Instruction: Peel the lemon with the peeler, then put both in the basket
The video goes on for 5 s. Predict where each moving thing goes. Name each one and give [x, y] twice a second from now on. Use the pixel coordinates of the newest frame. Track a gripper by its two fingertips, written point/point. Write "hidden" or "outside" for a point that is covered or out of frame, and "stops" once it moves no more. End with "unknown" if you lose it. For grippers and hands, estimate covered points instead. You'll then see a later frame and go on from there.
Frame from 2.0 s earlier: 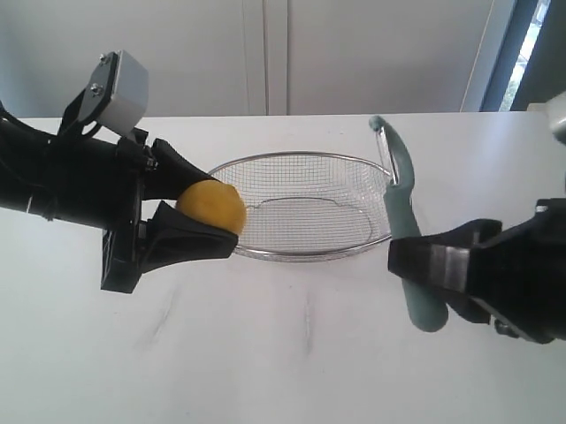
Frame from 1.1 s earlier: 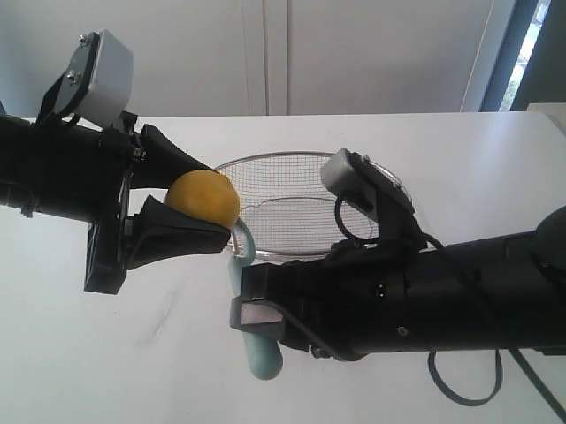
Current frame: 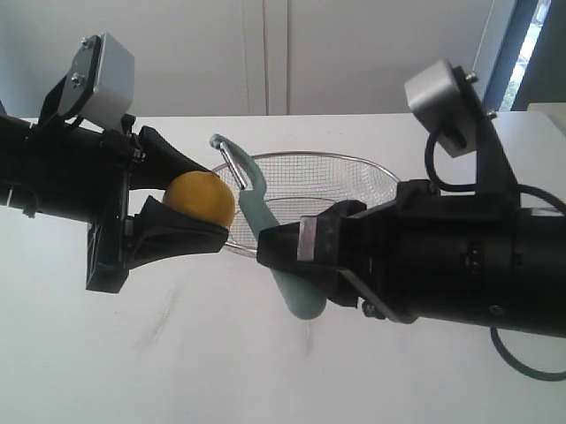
teal peeler: [264, 228] [380, 204] [419, 240] [353, 297] [298, 298] [277, 270] [283, 236] [346, 144] [413, 57] [459, 106] [384, 216]
robot's right gripper: [261, 243]/[286, 248] [361, 172]/[383, 178] [446, 262]/[474, 264] [328, 320]/[352, 325] [273, 293]/[298, 299] [259, 293]/[285, 300] [261, 264]/[287, 272] [318, 175]/[340, 185] [397, 92]/[412, 106] [460, 117]/[483, 127] [376, 268]/[398, 273]

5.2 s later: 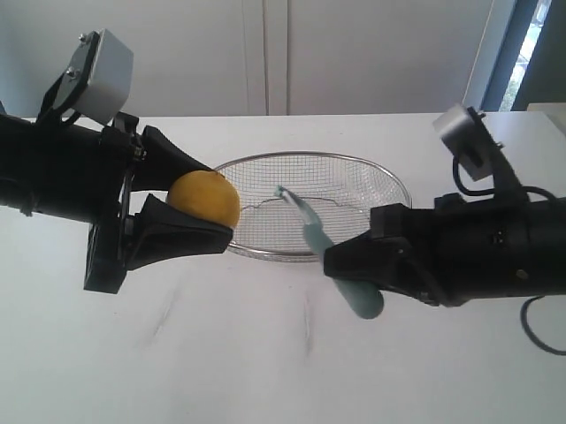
teal peeler: [326, 254] [272, 268] [256, 270] [253, 265] [254, 256] [257, 245] [295, 174] [361, 129] [431, 158] [441, 161] [422, 145]
robot's right gripper: [324, 266]/[342, 274] [267, 275]/[282, 287] [252, 279]/[268, 291] [252, 275]/[267, 287] [251, 265]/[266, 278] [254, 262]/[270, 275] [282, 203]/[297, 217] [387, 117]/[400, 132] [425, 199]/[447, 198] [456, 178]/[482, 171] [403, 160]/[426, 154]

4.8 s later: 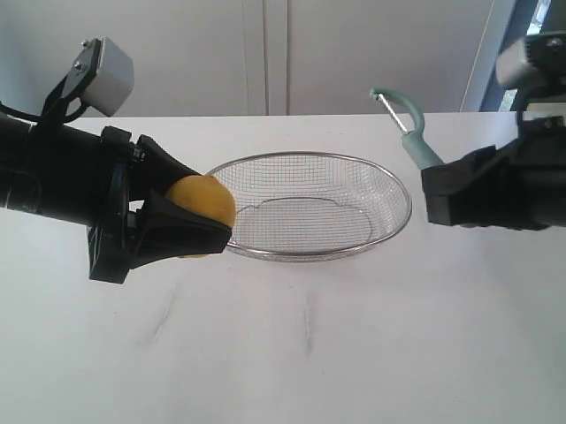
teal peeler: [424, 155] [421, 130] [404, 128] [367, 160] [337, 189] [336, 205] [315, 216] [301, 220] stops
robot's right gripper: [422, 182]/[446, 176] [404, 111]/[426, 104] [404, 134]/[426, 128] [369, 153]/[388, 149] [334, 210]/[351, 203] [334, 221]/[350, 213] [335, 240]/[358, 229] [331, 230]/[363, 215] [345, 197]/[374, 184] [397, 204]/[397, 204] [400, 200]/[400, 200]

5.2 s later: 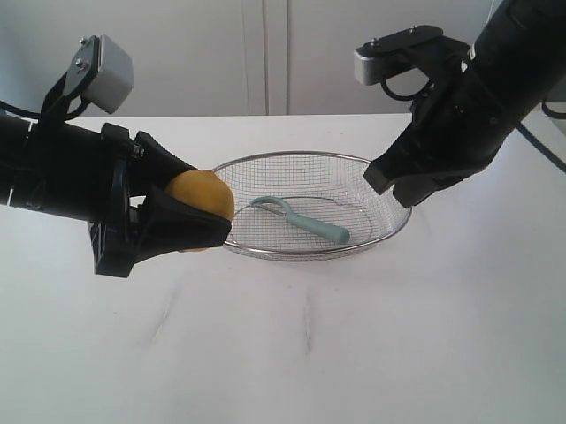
yellow lemon: [198, 209] [199, 210] [199, 210] [199, 210] [199, 210] [199, 210] [199, 210] [199, 210] [185, 120] [244, 194] [262, 210]
robot's left gripper: [210, 189]/[230, 230] [211, 191]/[230, 231] [211, 191]/[230, 231] [211, 191]/[230, 232] [211, 191]/[230, 232] [211, 191]/[230, 232] [211, 191]/[230, 232] [210, 191]/[230, 232] [183, 111]/[220, 137] [252, 193]/[282, 214] [250, 201]/[284, 222]
robot's right gripper: [401, 200]/[401, 200] [468, 90]/[469, 90] outside outside outside outside outside outside outside stops

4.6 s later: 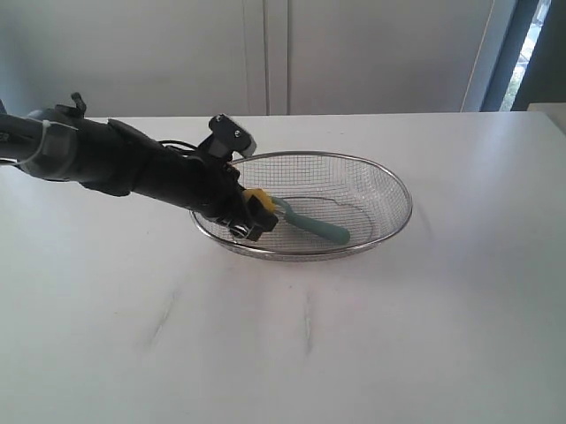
robot's left gripper: [252, 202]/[281, 222] [251, 200]/[286, 220] [252, 170]/[289, 189] [269, 117]/[276, 119] [173, 128]/[176, 130] outside outside outside outside outside outside

